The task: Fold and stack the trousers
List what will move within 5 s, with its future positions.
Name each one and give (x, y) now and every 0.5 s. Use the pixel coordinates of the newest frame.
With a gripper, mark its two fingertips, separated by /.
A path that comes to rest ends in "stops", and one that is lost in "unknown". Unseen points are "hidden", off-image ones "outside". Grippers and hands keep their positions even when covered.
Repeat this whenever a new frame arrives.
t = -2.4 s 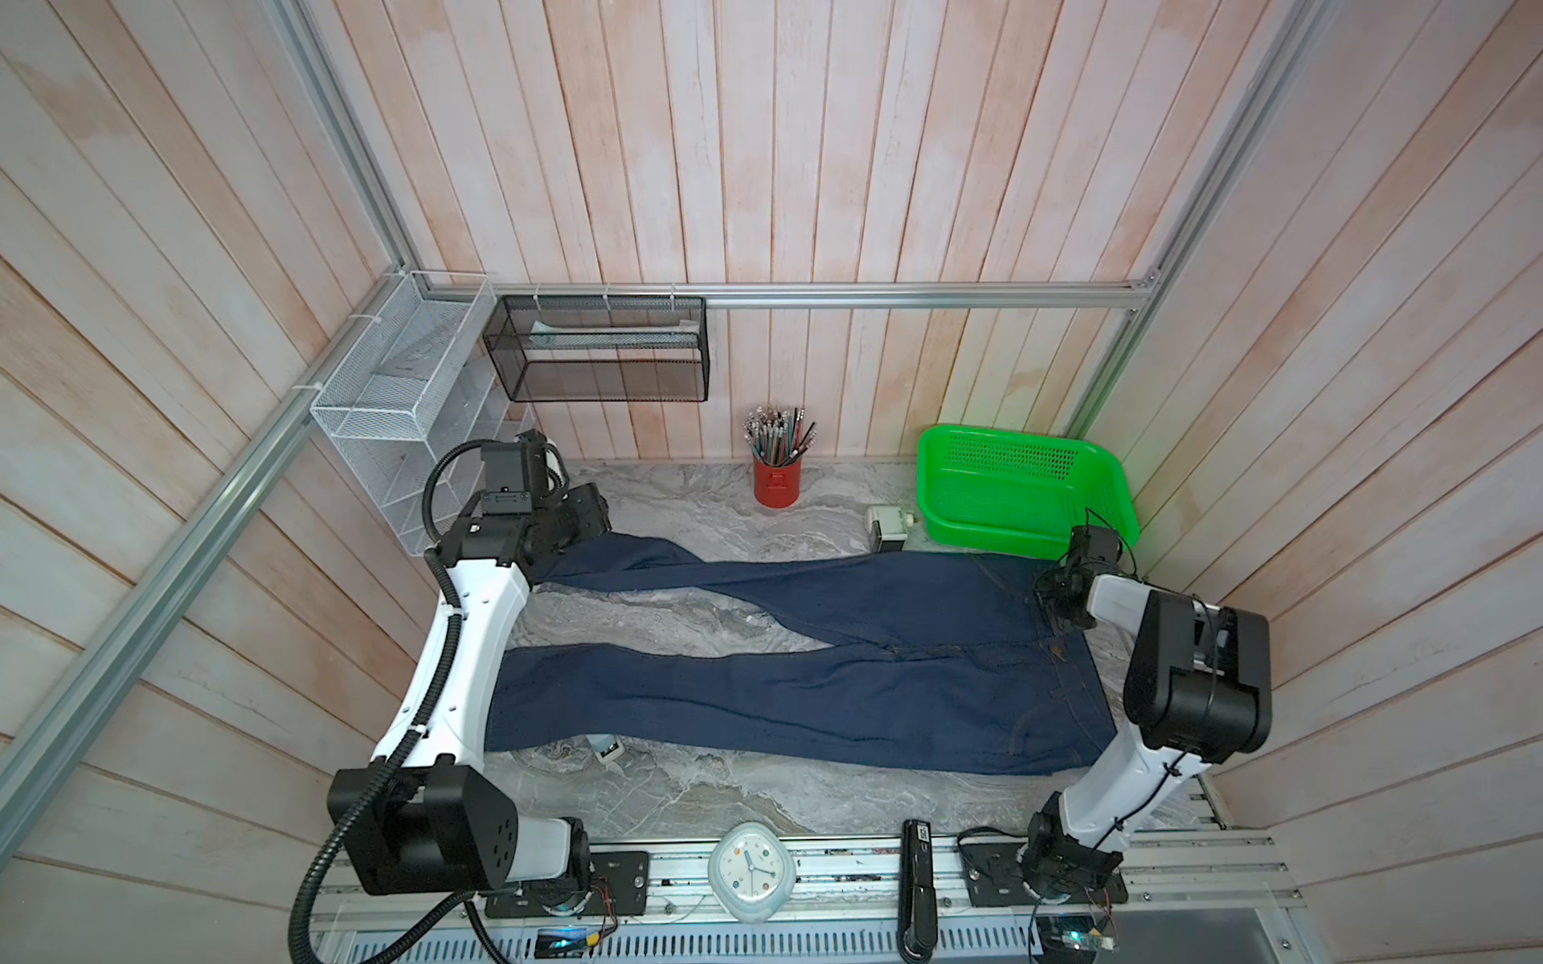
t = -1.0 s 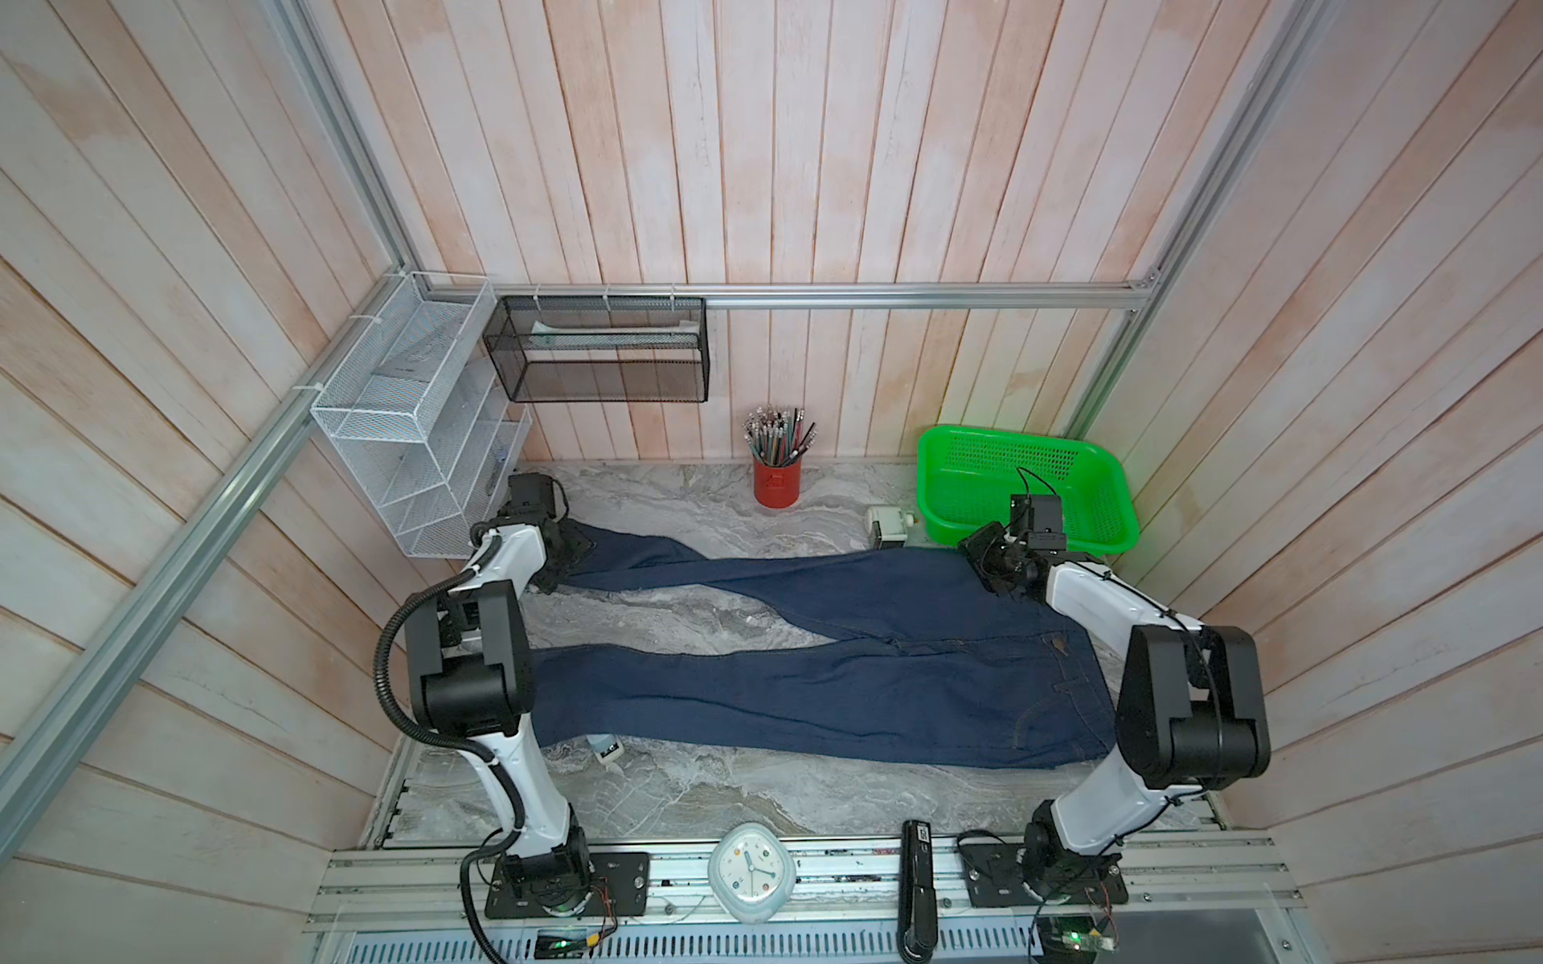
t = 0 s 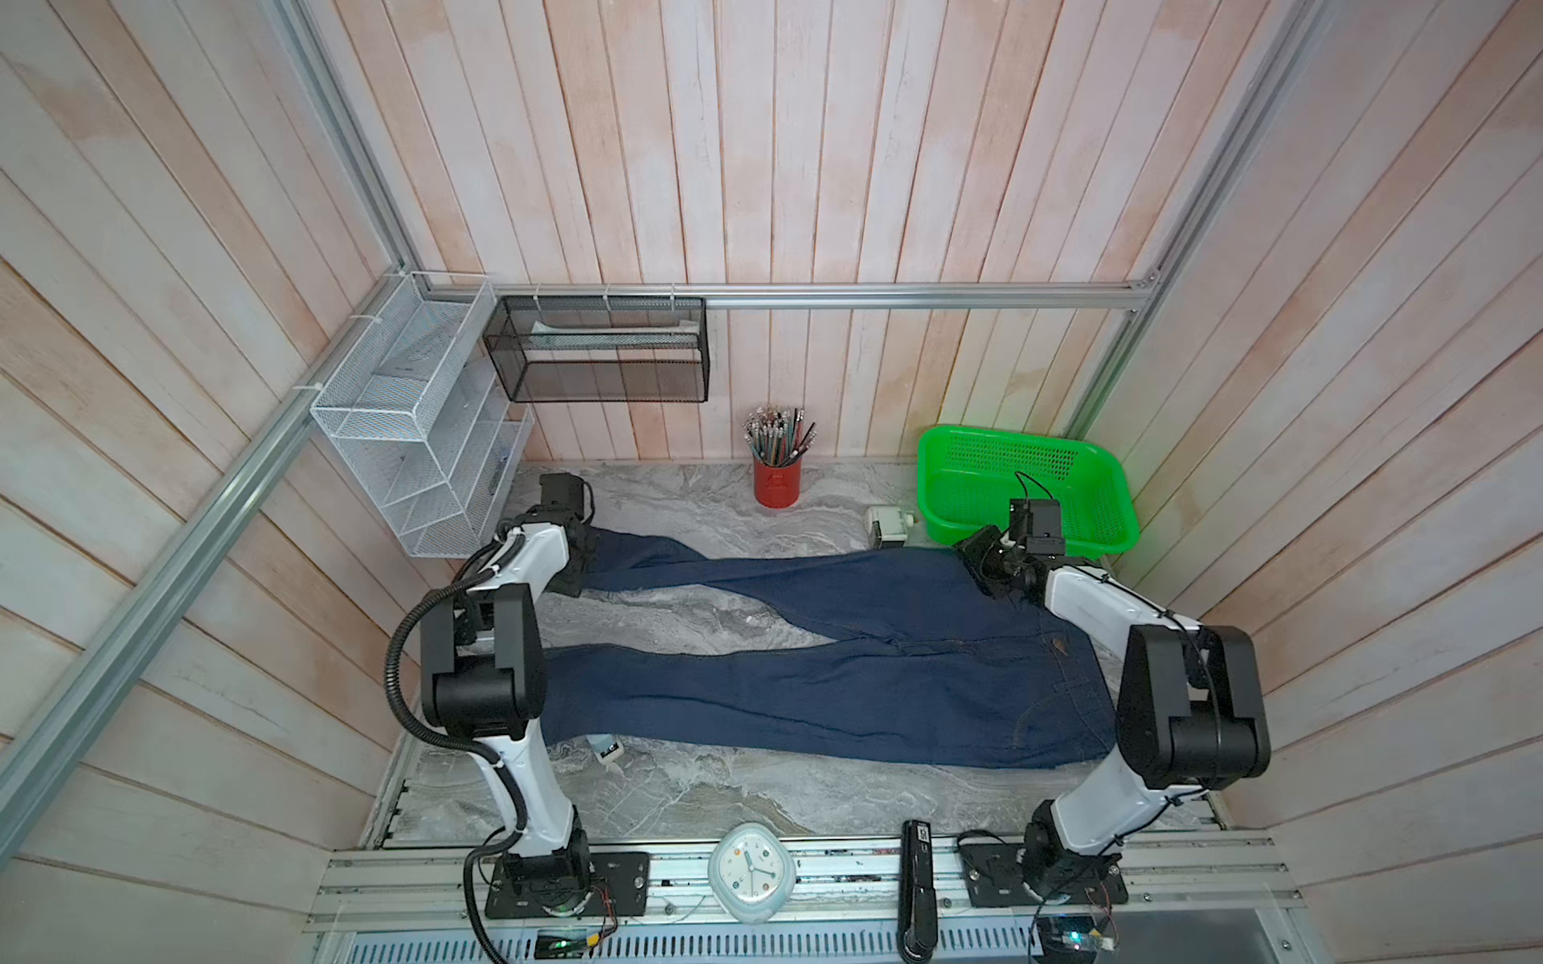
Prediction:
robot's left gripper: (568, 586)/(579, 553) (565, 593)/(566, 591) (536, 549)/(537, 548) (559, 531)/(560, 531) (570, 521)/(570, 521) (544, 546)/(545, 546) (564, 513)/(565, 513) (571, 518)/(571, 518) (551, 572)/(552, 571) (549, 589)/(549, 588) (560, 596)/(560, 596)

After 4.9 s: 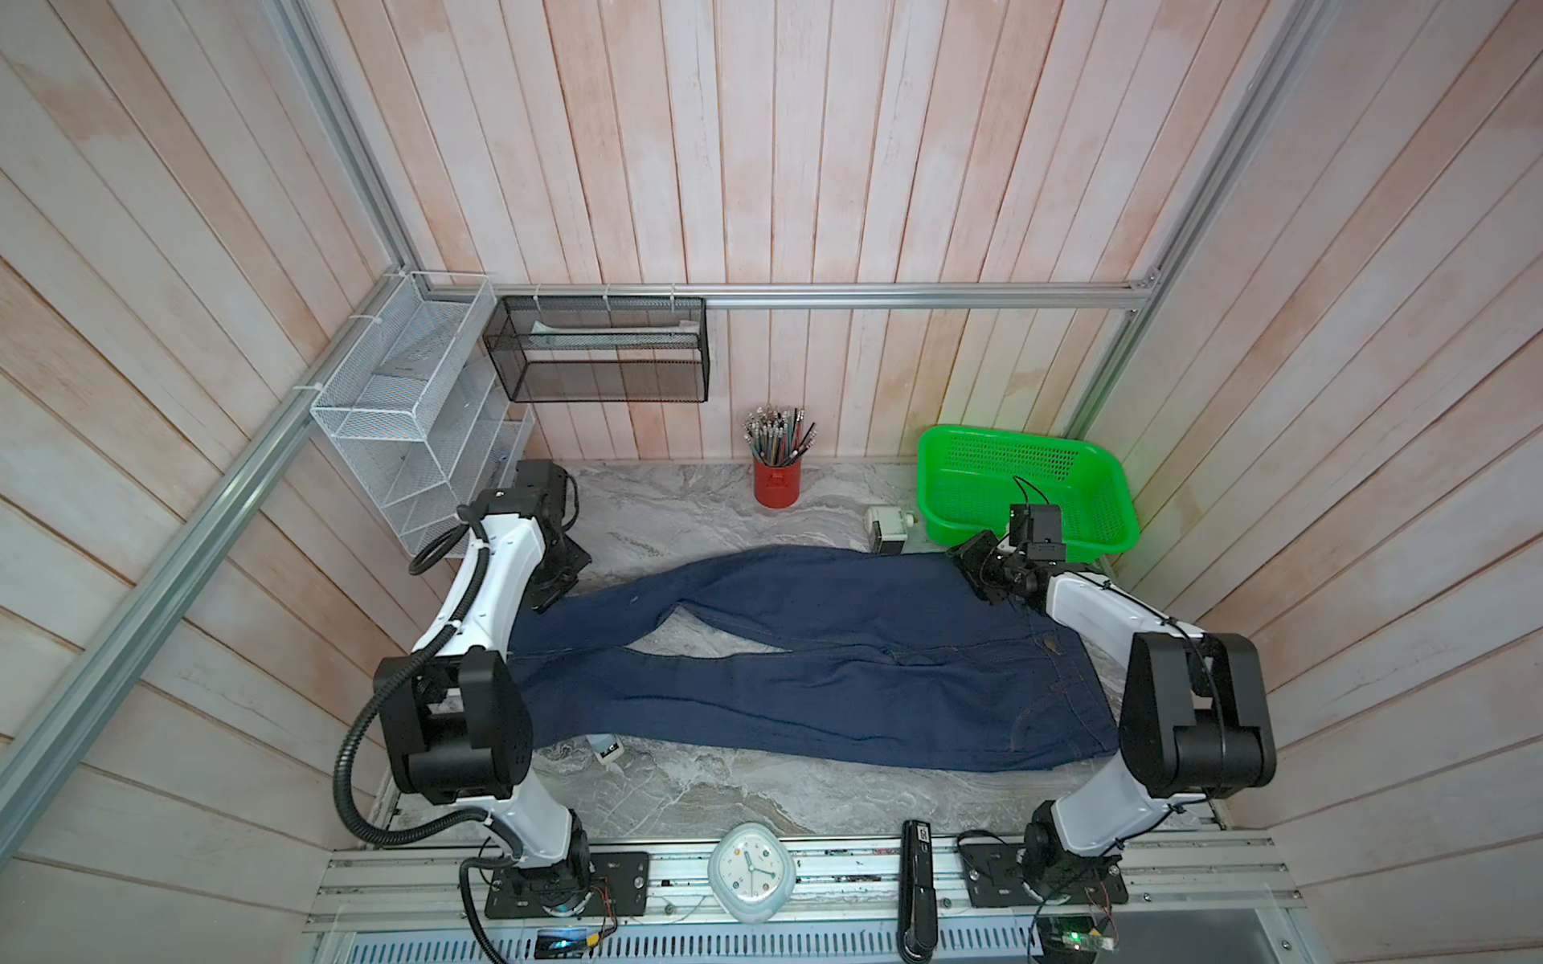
robot's left gripper: (557, 595)/(558, 594) (549, 568)/(550, 567) (539, 550)/(558, 534) (553, 584)/(569, 571) (553, 613)/(568, 603) (557, 598)/(578, 584) (525, 666)/(548, 645) (530, 710)/(550, 687) (528, 588)/(551, 566) (583, 526)/(609, 516) (544, 544)/(574, 533)
robot's right gripper: (948, 551)/(960, 569) (948, 554)/(960, 571) (946, 555)/(962, 578) (947, 597)/(956, 608) (975, 610)/(985, 623) (983, 599)/(1005, 623) (985, 615)/(1009, 638) (1001, 641)/(1023, 667) (1017, 591)/(1040, 621) (1021, 565)/(1042, 594) (1015, 563)/(1035, 591)

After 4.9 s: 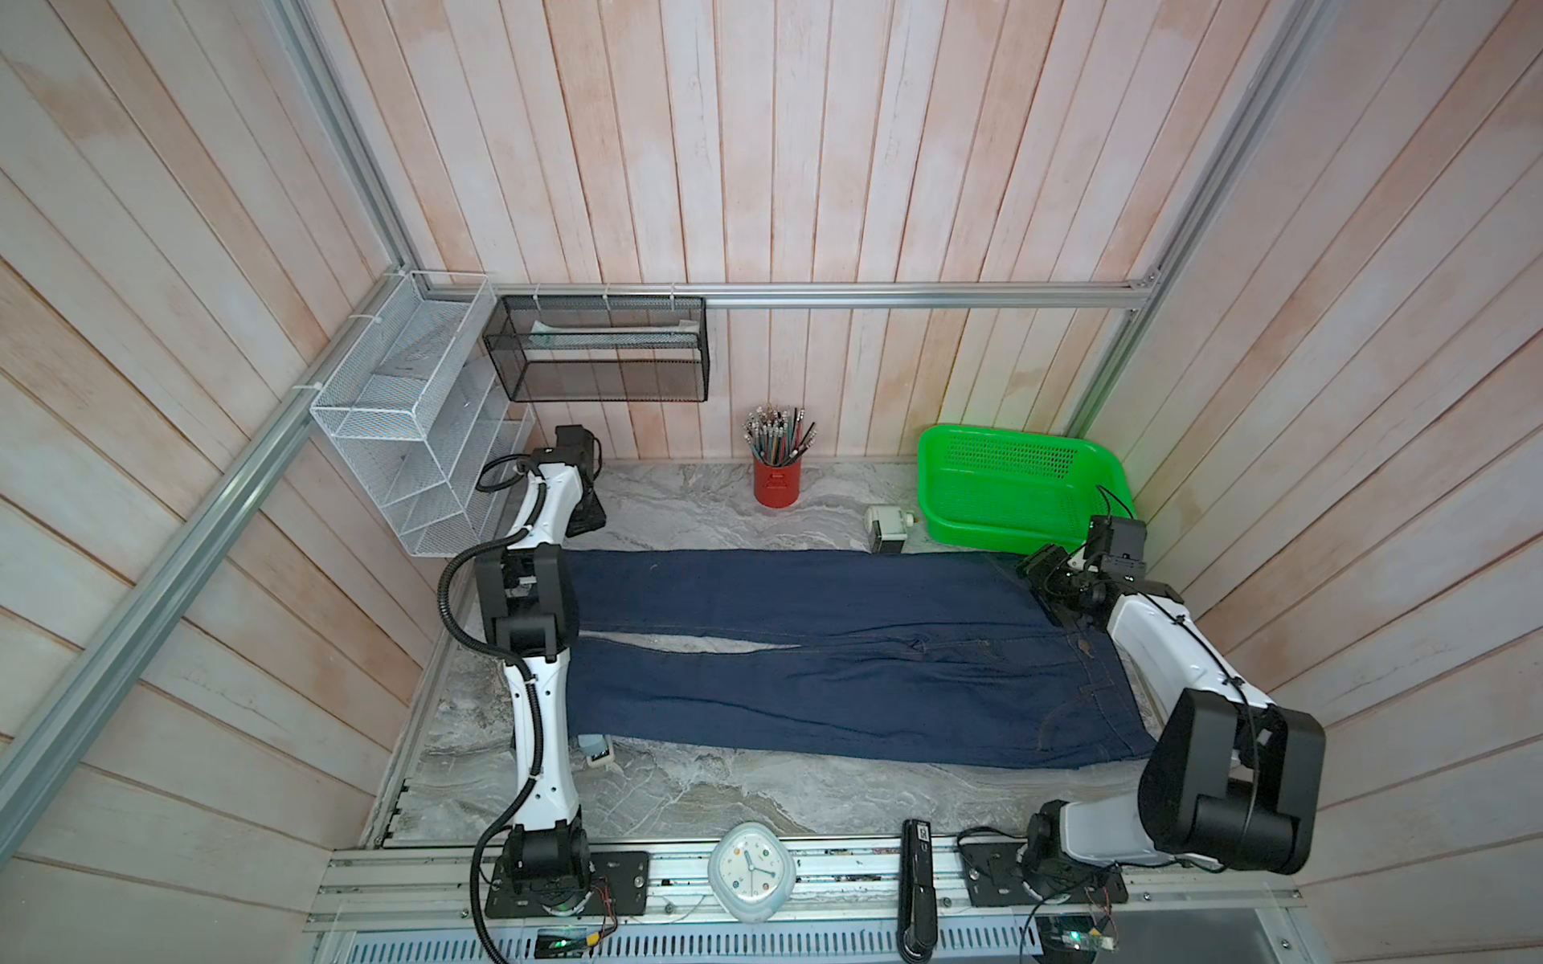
robot's left gripper: (554, 540)/(584, 529) (534, 553)/(565, 539) (538, 555)/(562, 544) (546, 557)/(547, 557) (549, 559)/(550, 559) (548, 549)/(548, 548) (545, 542)/(545, 542) stops
robot's right gripper: (1015, 565)/(1035, 594) (1008, 564)/(1027, 592) (1006, 563)/(1024, 592) (1006, 561)/(1024, 590) (1015, 548)/(1030, 577) (1042, 536)/(1057, 568) (1072, 548)/(1090, 577) (1071, 557)/(1090, 582) (1069, 551)/(1081, 566) (1068, 550)/(1075, 558) (1068, 549)/(1072, 555)

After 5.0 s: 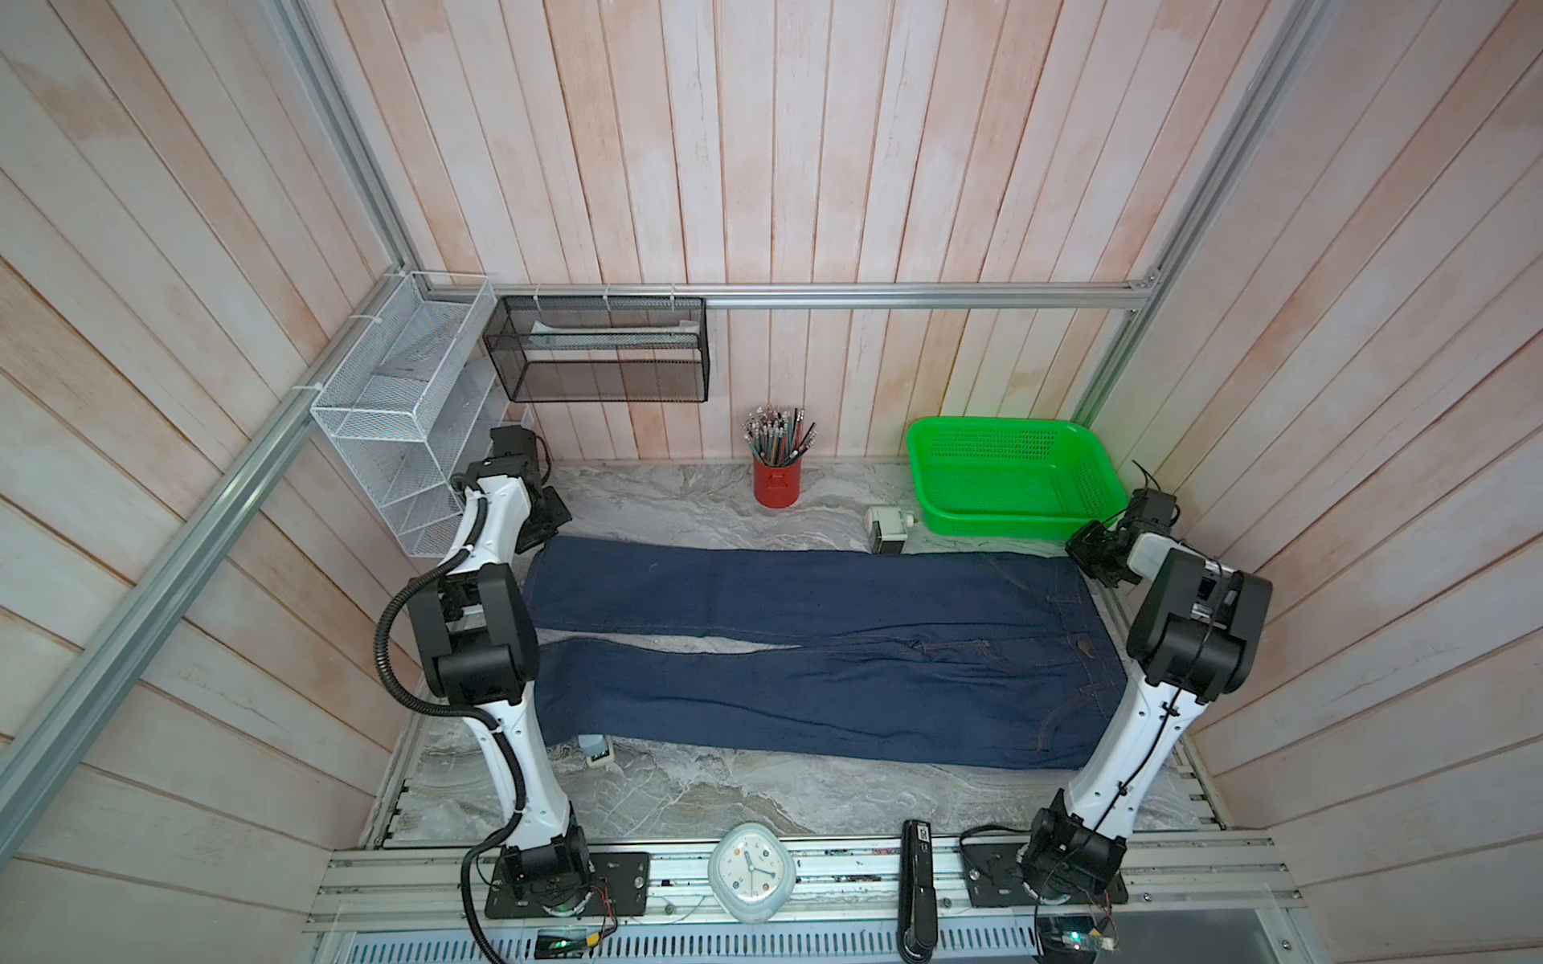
dark blue jeans: (829, 651) (832, 648) (839, 639) (834, 641) (834, 648) (838, 648) (832, 652) (829, 670) (829, 677) (829, 687) (830, 690)
robot's left gripper: (543, 535)/(543, 535) (542, 534)/(543, 534) (541, 540)/(542, 540) (519, 545)/(520, 544) (523, 545)/(524, 545) (580, 553)/(580, 553) (504, 554)/(505, 553) (492, 596)/(493, 596) (474, 592)/(475, 591) (471, 618)/(472, 618) (468, 627)/(468, 626)
robot's right gripper: (1068, 549)/(1072, 555) (1065, 553)/(1065, 553) (1108, 512)/(1108, 513) (1132, 554)/(1132, 554) (1141, 571)/(1141, 571) (1134, 570)/(1134, 570) (1140, 585)/(1140, 585) (1151, 626)/(1151, 626) (1185, 626)/(1185, 626) (1191, 660)/(1191, 661) (1190, 682)/(1190, 683)

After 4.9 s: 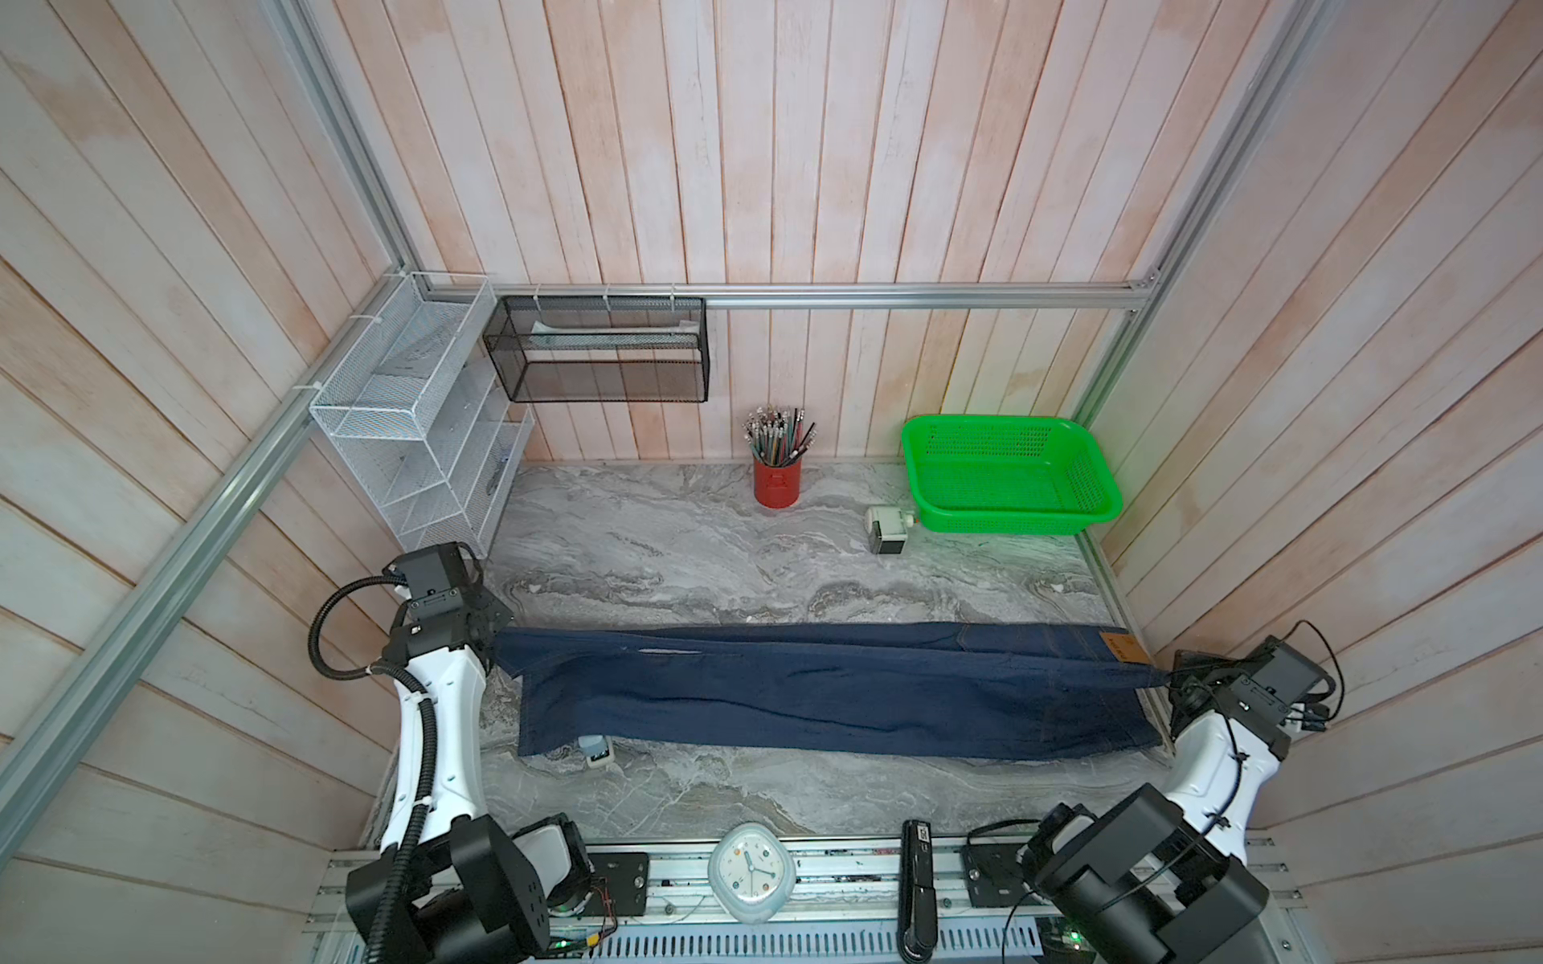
robot's left gripper: (470, 624)/(470, 623) (458, 643)/(458, 643) (461, 663)/(462, 663) (466, 668)/(466, 668) (462, 684)/(474, 671) (456, 685)/(476, 662) (566, 594)/(571, 590) (722, 669)/(722, 669) (727, 712)/(727, 711) (715, 679)/(727, 672) (532, 669)/(559, 633)
robot's right gripper: (1190, 678)/(1190, 679) (1195, 700)/(1195, 700) (1187, 707)/(1187, 707) (1176, 736)/(1176, 736) (1177, 749)/(1177, 749) (1169, 710)/(1172, 766) (1041, 617)/(1042, 622) (900, 673)/(900, 673) (914, 745)/(914, 746) (938, 677)/(943, 682) (841, 634)/(860, 642)

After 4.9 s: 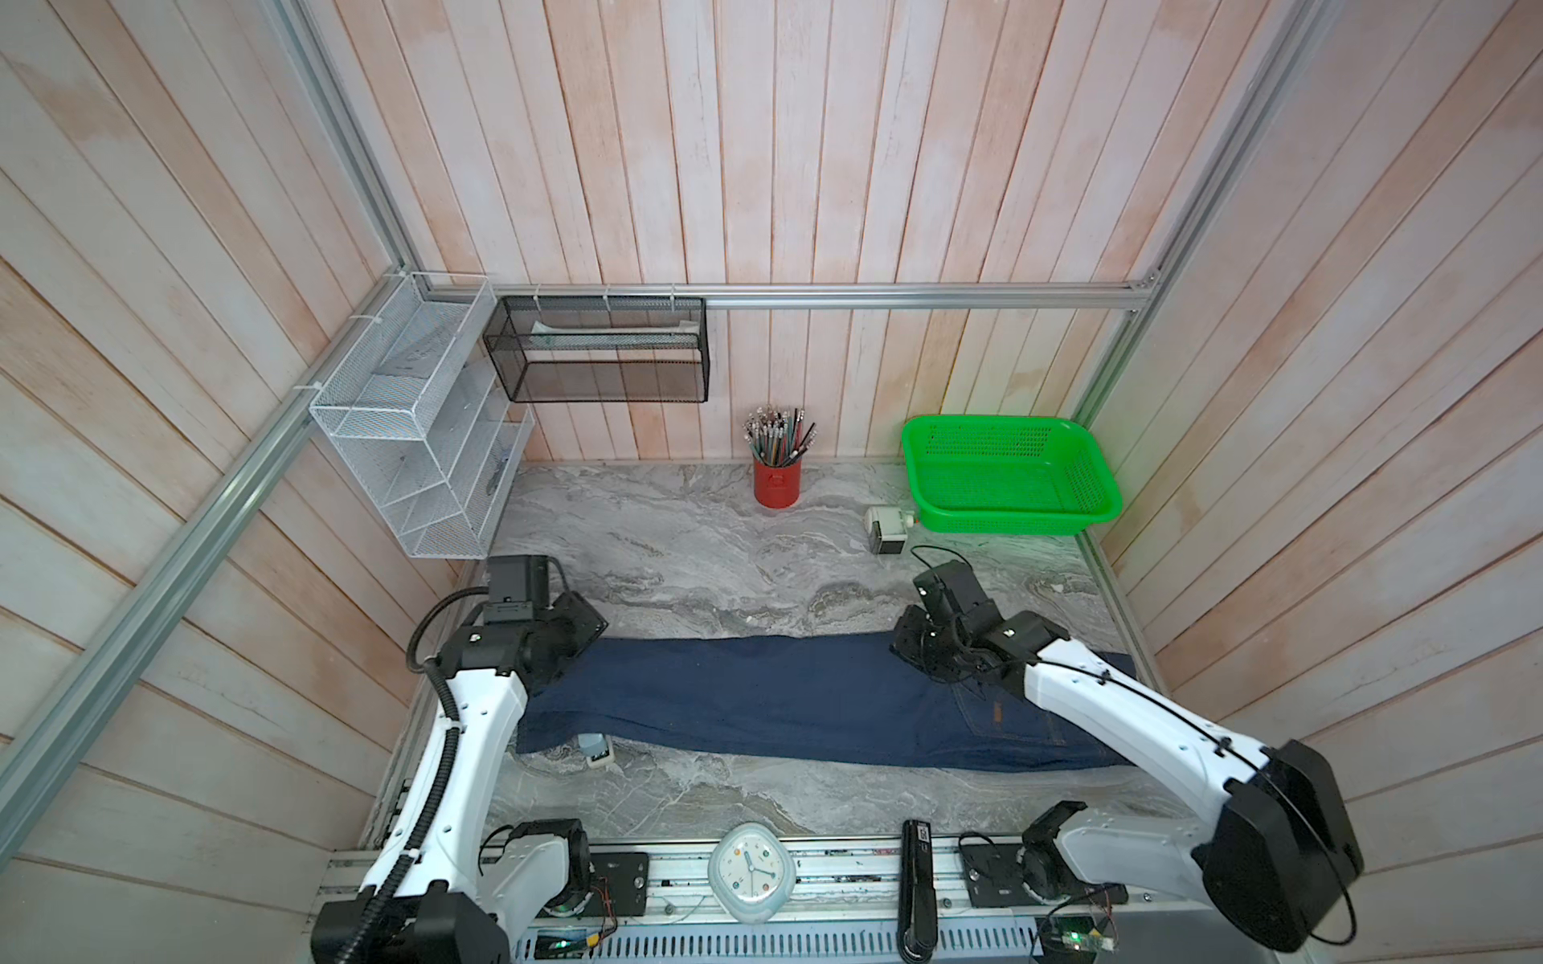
dark blue jeans: (829, 699) (833, 696) (847, 684) (871, 665) (878, 660) (878, 660) (878, 660) (866, 659) (845, 656) (818, 656) (834, 656)
robot's left gripper: (573, 647)/(600, 618) (505, 696)/(527, 655) (512, 691)/(532, 650) (537, 683)/(554, 645) (568, 664)/(585, 627) (583, 658)/(594, 630) (592, 643)/(592, 641) (567, 600)/(568, 598) (535, 591)/(537, 590) (485, 594)/(487, 592) (564, 568)/(566, 567)
robot's right gripper: (893, 639)/(900, 644) (834, 674)/(851, 677) (885, 643)/(894, 648) (914, 641)/(925, 647) (908, 645)/(929, 653) (906, 647)/(927, 655) (905, 646)/(927, 655) (894, 647)/(915, 656) (868, 641)/(889, 649) stops

